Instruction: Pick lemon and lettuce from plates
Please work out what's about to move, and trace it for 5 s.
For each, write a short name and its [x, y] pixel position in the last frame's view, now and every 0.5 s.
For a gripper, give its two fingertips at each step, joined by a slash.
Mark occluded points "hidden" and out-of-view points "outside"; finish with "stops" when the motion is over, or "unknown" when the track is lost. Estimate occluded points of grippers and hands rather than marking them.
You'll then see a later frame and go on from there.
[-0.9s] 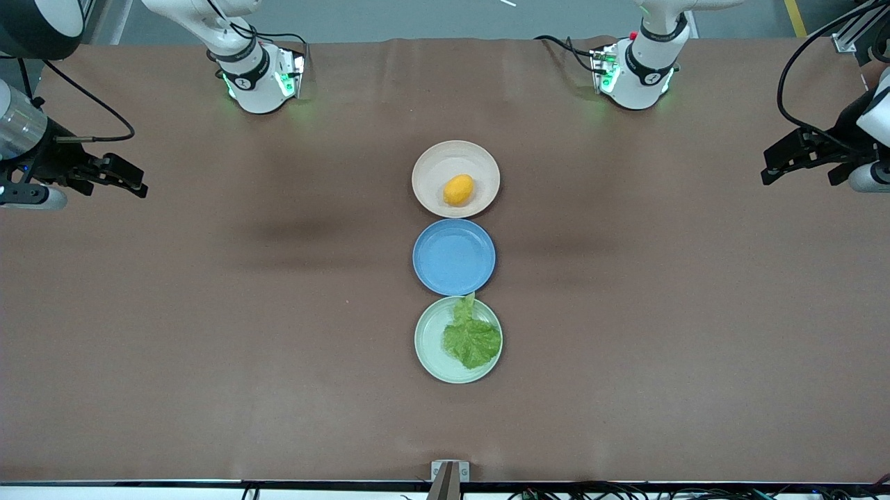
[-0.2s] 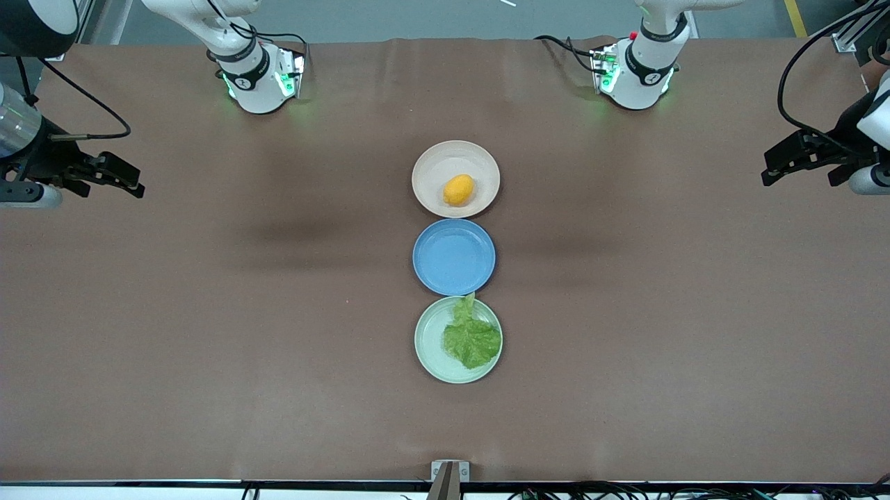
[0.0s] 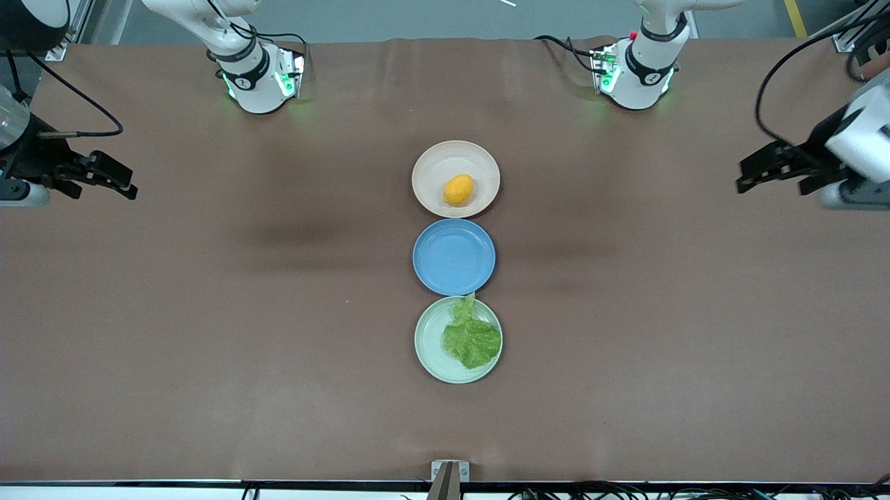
yellow lemon: [459, 190] [459, 190] [459, 190] [459, 190] [459, 190] [459, 191] [459, 192] [438, 201] [367, 233] [296, 265] [258, 281]
green lettuce leaf: [471, 336] [471, 336] [471, 336] [471, 336] [471, 336] [471, 336] [471, 336] [475, 334] [488, 329] [501, 323] [543, 309]
robot's left gripper: [744, 187]/[801, 189] [581, 258]/[628, 250] [485, 321]/[517, 299] [465, 337]/[483, 307] [472, 337]/[490, 309] [474, 338]/[489, 315] [473, 338]/[486, 319] [475, 334]/[483, 322] [477, 333]/[478, 332] [488, 333]/[489, 332] [586, 299]/[587, 298]
robot's right gripper: [82, 194]/[133, 195] [142, 230]/[187, 229] [279, 202]/[320, 214] [394, 177]/[429, 194] [433, 183]/[460, 201] [442, 185]/[469, 204] [446, 181]/[472, 198] [448, 187]/[468, 200] [409, 207]/[432, 221] [290, 257]/[317, 264] [230, 289]/[257, 291]

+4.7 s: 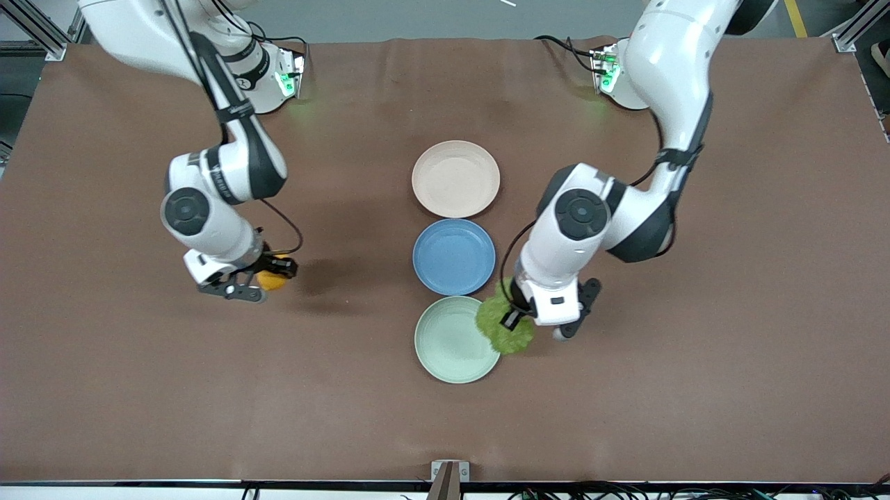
yellow lemon: [273, 275] [251, 285] [228, 294] [220, 296] stops
green lettuce leaf: [505, 321] [561, 303] [617, 285] [628, 284] stops
robot's left gripper: [510, 320]/[510, 319] [615, 288]/[616, 288] [648, 277]/[649, 277] [638, 289]/[639, 289] [636, 292]/[652, 287] [669, 253]/[708, 247] [706, 214]/[756, 206] [733, 198]/[788, 189] [752, 195]/[811, 196] [769, 187]/[828, 186] [761, 188]/[818, 184]
robot's right gripper: [263, 269]/[290, 274] [228, 292]/[254, 293] [211, 295]/[236, 296] [207, 295]/[233, 294] [194, 291]/[230, 290] [131, 258]/[176, 259] [92, 252]/[142, 253] [101, 237]/[152, 236] [97, 198]/[149, 197] [84, 184]/[136, 185] [82, 182]/[133, 182]

